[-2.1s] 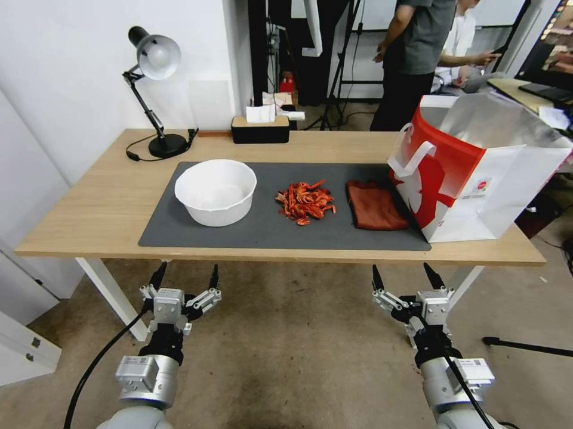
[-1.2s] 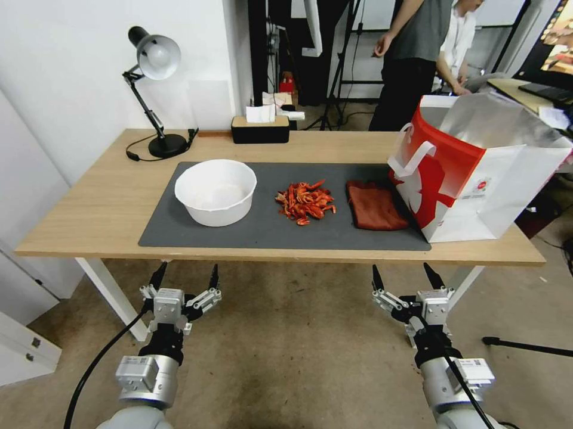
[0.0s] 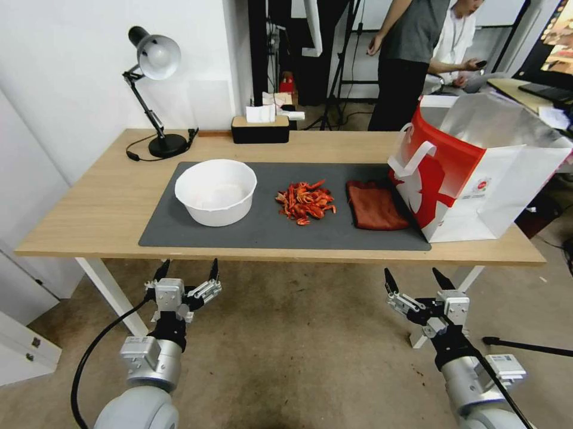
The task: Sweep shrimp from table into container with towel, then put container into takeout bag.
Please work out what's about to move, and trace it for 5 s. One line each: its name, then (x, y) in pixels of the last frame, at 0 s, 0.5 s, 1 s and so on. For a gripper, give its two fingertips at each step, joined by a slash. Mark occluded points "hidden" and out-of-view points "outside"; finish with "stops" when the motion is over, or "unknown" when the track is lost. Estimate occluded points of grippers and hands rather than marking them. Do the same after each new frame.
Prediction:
white plastic bowl: (216, 192) (216, 192) (216, 192) (216, 192) (216, 192) (216, 192) (216, 192) (216, 192) (221, 190) (238, 195) (257, 242)
robot's left gripper: (169, 262)/(214, 262) (162, 254)/(208, 253) (156, 247)/(203, 246) (173, 166)/(213, 188) (202, 173)/(210, 214) (203, 197)/(194, 235) (210, 189)/(195, 223) (209, 201)/(197, 222) (206, 214)/(204, 218) (219, 225)/(219, 225) (222, 258)/(222, 259)
robot's right gripper: (434, 270)/(388, 270) (435, 261)/(388, 263) (428, 260)/(383, 261) (428, 264)/(383, 267) (420, 262)/(377, 267) (422, 262)/(378, 267) (427, 264)/(383, 268) (429, 266)/(384, 270) stops

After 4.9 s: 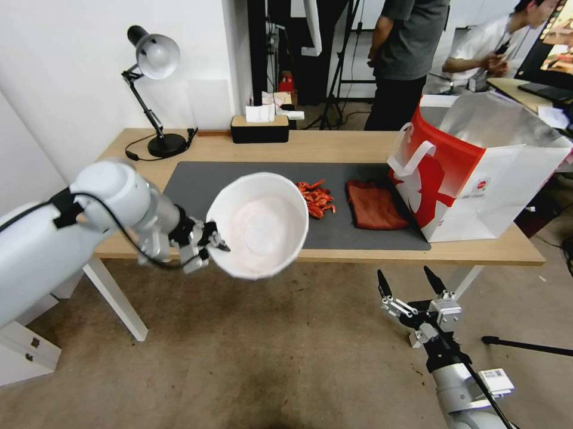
white plastic bowl: (257, 225) (257, 302) (249, 329) (249, 309) (255, 304) (263, 300) (273, 297) (279, 295) (284, 293) (288, 290) (292, 291)
robot's left gripper: (226, 251)/(225, 251) (220, 312)/(220, 312) (214, 333)/(214, 333) (217, 317)/(217, 317) (221, 313)/(221, 313) (226, 313)/(226, 313) (232, 307)/(232, 307) (255, 300)/(255, 300) stops
robot's right gripper: (426, 268)/(381, 272) (426, 269)/(380, 273) (429, 268)/(383, 272) (431, 267)/(385, 271) (429, 265)/(382, 269) (424, 241)/(381, 244) (414, 208)/(378, 206) (440, 204)/(399, 200) (422, 197)/(384, 194) (405, 195)/(369, 196) (396, 202)/(361, 204)

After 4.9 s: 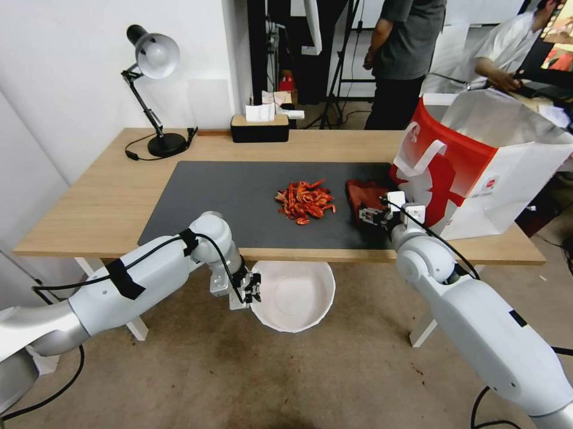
pile of red shrimp: (305, 201) (305, 201) (305, 201) (305, 201) (305, 201) (305, 202) (303, 206) (298, 214) (291, 222) (286, 226) (284, 231)
reddish-brown towel: (375, 206) (374, 204) (371, 202) (355, 184) (338, 171) (323, 182) (324, 193) (324, 208) (317, 223) (319, 236) (320, 245)
robot's right gripper: (398, 200)/(362, 202) (387, 208)/(362, 208) (377, 204)/(368, 204) (362, 174)/(360, 175) (344, 175)/(343, 176) (330, 188)/(329, 189) (333, 202)/(332, 203) (330, 217)/(329, 218) (322, 231)/(321, 233) (326, 243)/(325, 245) (329, 254)/(328, 256)

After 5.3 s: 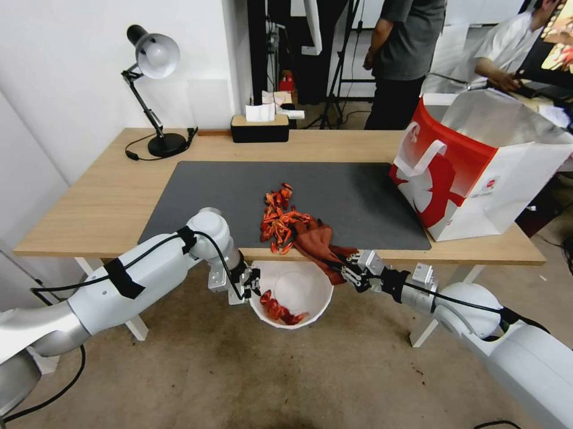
white plastic bowl: (290, 289) (288, 287) (288, 286) (286, 286) (284, 288) (278, 288) (275, 289) (272, 287) (270, 286) (269, 285) (265, 284)
pile of red shrimp: (282, 234) (280, 237) (280, 239) (279, 240) (279, 240) (279, 240) (279, 240) (278, 240) (277, 241) (277, 242) (274, 248)
reddish-brown towel: (321, 251) (317, 258) (313, 267) (310, 266) (330, 207) (332, 164) (305, 172) (295, 184) (293, 193) (292, 203) (294, 213)
robot's left gripper: (258, 293)/(258, 293) (257, 292)/(256, 292) (256, 291)/(256, 291) (256, 291)/(256, 291) (251, 293)/(251, 293) (245, 293)/(245, 293) (242, 296)/(242, 296) (240, 294)/(240, 294) stops
robot's right gripper: (328, 256)/(327, 258) (325, 264)/(324, 266) (322, 273)/(321, 275) (321, 278)/(320, 280) (334, 234)/(332, 236) (344, 161)/(342, 161) (313, 171)/(312, 172) (304, 188)/(303, 189) (305, 198)/(305, 199) (304, 211)/(303, 212) (306, 224)/(305, 226)

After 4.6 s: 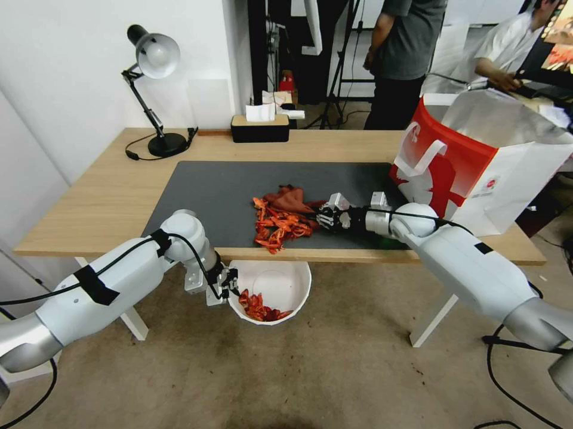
white plastic bowl: (269, 285) (265, 284) (262, 283) (265, 286) (263, 287) (262, 287) (257, 288) (251, 287) (247, 288) (245, 286) (242, 286)
pile of red shrimp: (277, 242) (274, 249) (271, 257) (267, 271) (261, 285) (259, 293) (256, 296) (250, 296) (247, 297) (245, 295) (242, 296)
reddish-brown towel: (292, 204) (294, 215) (296, 225) (293, 232) (287, 246) (283, 260) (282, 221) (272, 174) (265, 180) (257, 197) (244, 218)
robot's left gripper: (237, 293)/(237, 293) (236, 291)/(236, 292) (230, 290)/(230, 290) (231, 292)/(231, 292) (230, 294)/(230, 294) (230, 293)/(230, 293) (225, 293)/(225, 293) (219, 297)/(219, 297) (215, 298)/(215, 298) (215, 298)/(215, 298) (209, 294)/(209, 294)
robot's right gripper: (304, 212)/(303, 214) (306, 225)/(305, 227) (306, 233)/(305, 235) (304, 239)/(303, 241) (299, 251)/(299, 253) (297, 267)/(296, 269) (296, 237)/(295, 239) (283, 166)/(281, 167) (276, 176)/(275, 177) (269, 201)/(269, 202) (257, 219)/(257, 220)

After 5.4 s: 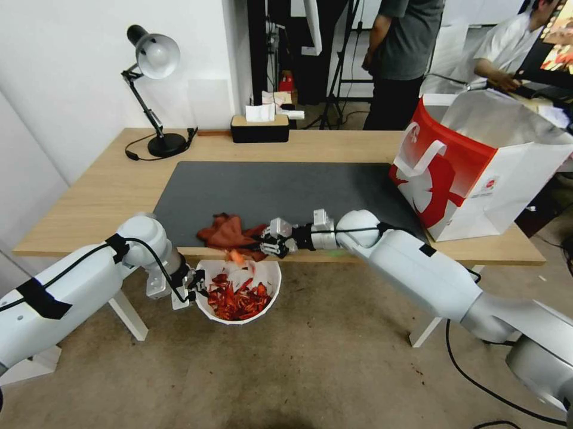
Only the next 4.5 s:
white plastic bowl: (238, 285) (236, 288) (238, 295) (240, 299) (239, 299) (239, 303) (242, 309) (244, 324) (239, 294) (234, 238)
pile of red shrimp: (238, 297) (236, 301) (238, 308) (240, 312) (239, 313) (239, 316) (242, 324) (244, 340) (243, 312) (241, 257)
reddish-brown towel: (234, 235) (231, 235) (299, 199) (346, 190) (349, 206) stops
robot's left gripper: (206, 294)/(206, 294) (204, 295)/(203, 295) (205, 301)/(205, 301) (207, 307)/(207, 307) (206, 307)/(206, 307) (206, 309)/(205, 309) (209, 309)/(209, 310) (210, 328)/(210, 328) (203, 323)/(202, 323) (192, 263)/(192, 263)
robot's right gripper: (246, 242)/(245, 244) (242, 266)/(242, 268) (313, 166)/(311, 167) (354, 192)/(348, 194) (376, 192)/(347, 198) (397, 192)/(357, 197) (419, 272)/(376, 273) (411, 283)/(369, 285) (408, 284)/(366, 285) (401, 278)/(360, 281)

